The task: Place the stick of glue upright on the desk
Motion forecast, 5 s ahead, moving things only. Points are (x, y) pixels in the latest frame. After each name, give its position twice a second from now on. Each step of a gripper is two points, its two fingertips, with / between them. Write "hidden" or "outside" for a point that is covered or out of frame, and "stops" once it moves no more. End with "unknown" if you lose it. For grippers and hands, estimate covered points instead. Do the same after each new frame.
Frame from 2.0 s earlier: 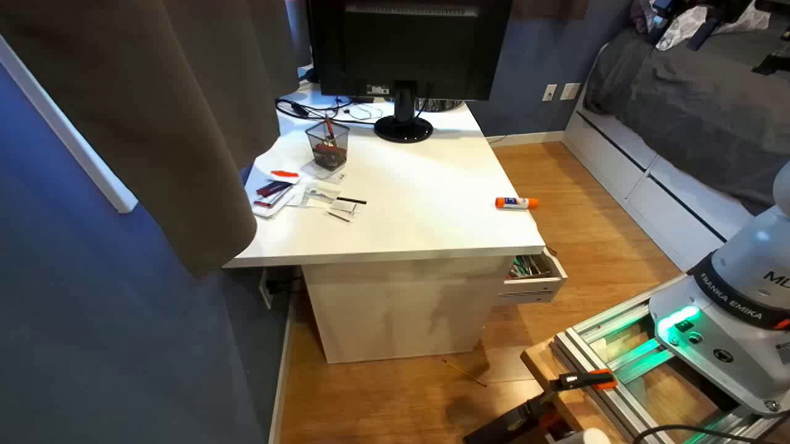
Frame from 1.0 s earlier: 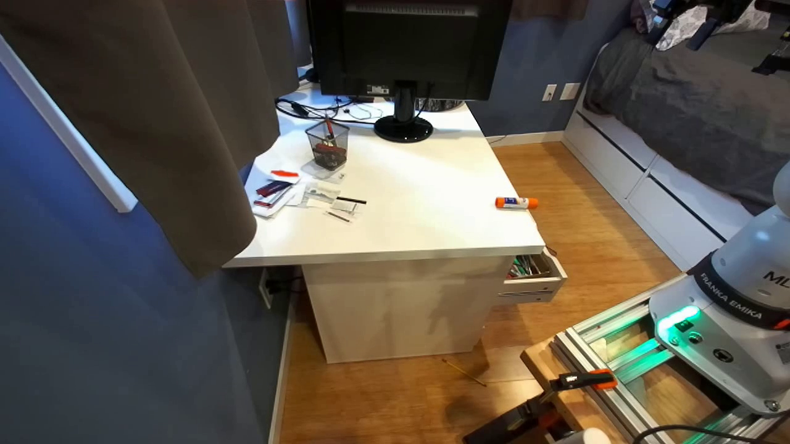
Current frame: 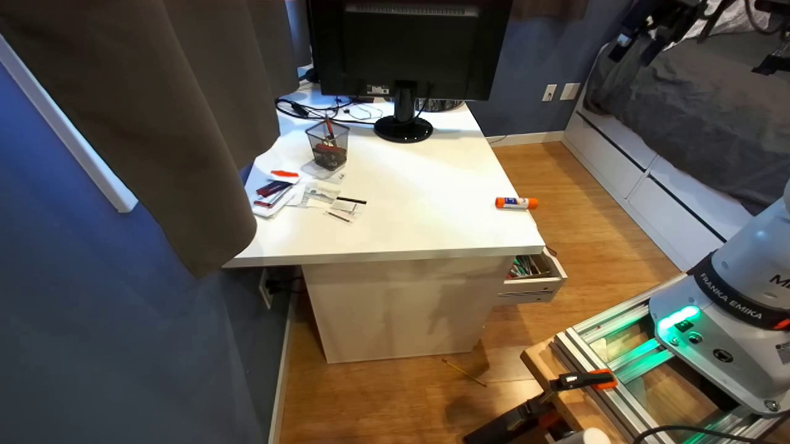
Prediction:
gripper: (642, 63)/(615, 59) (591, 96)/(579, 100) (558, 132)/(559, 140) (556, 137)/(557, 145) (554, 137)/(555, 147) (554, 149)/(556, 164) (547, 156)/(550, 181) (545, 157)/(547, 183) (545, 160)/(548, 186) (527, 175)/(532, 201) (514, 186)/(520, 210)

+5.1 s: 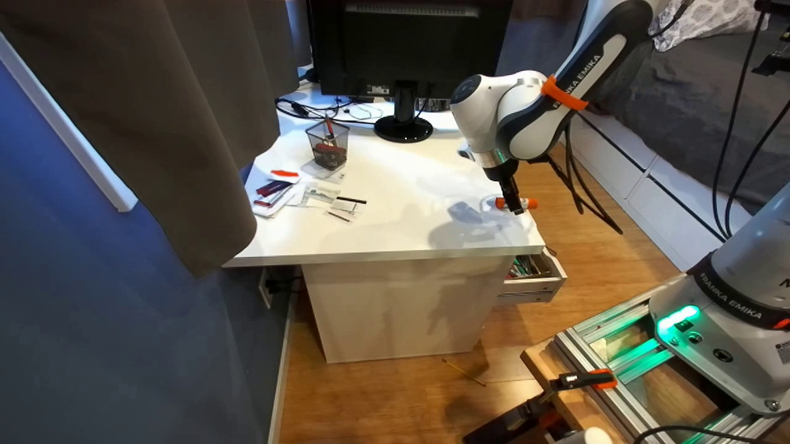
white and orange glue stick: (517, 203) (517, 203) (516, 200) (503, 188) (491, 176) (478, 165) (471, 156) (469, 157) (464, 158) (455, 157) (451, 157)
gripper: (512, 187)/(519, 211) (507, 191)/(511, 208) (508, 195)/(510, 203) (505, 186)/(506, 194) (488, 168)/(489, 175) (474, 157)/(473, 164) (468, 149)/(466, 155) (467, 150)/(465, 156) (461, 151)/(459, 157) (453, 150)/(451, 155) (449, 150)/(447, 156)

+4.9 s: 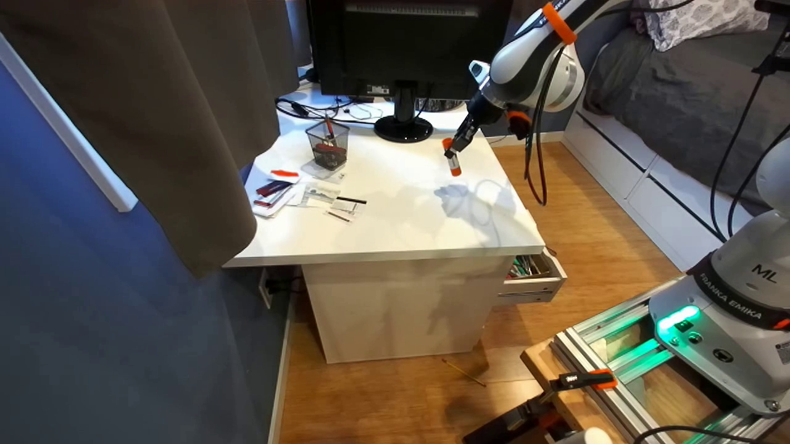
white and orange glue stick: (452, 157) (448, 159) (447, 159) (445, 159) (436, 156) stops
gripper: (450, 150)/(448, 156) (446, 152)/(444, 158) (446, 153)/(444, 158) (444, 152)/(442, 157) (435, 149)/(432, 154) (430, 151)/(428, 156) (429, 152)/(426, 157) (432, 146)/(426, 159) (436, 144)/(428, 160) (443, 143)/(437, 159) (456, 146)/(451, 159)

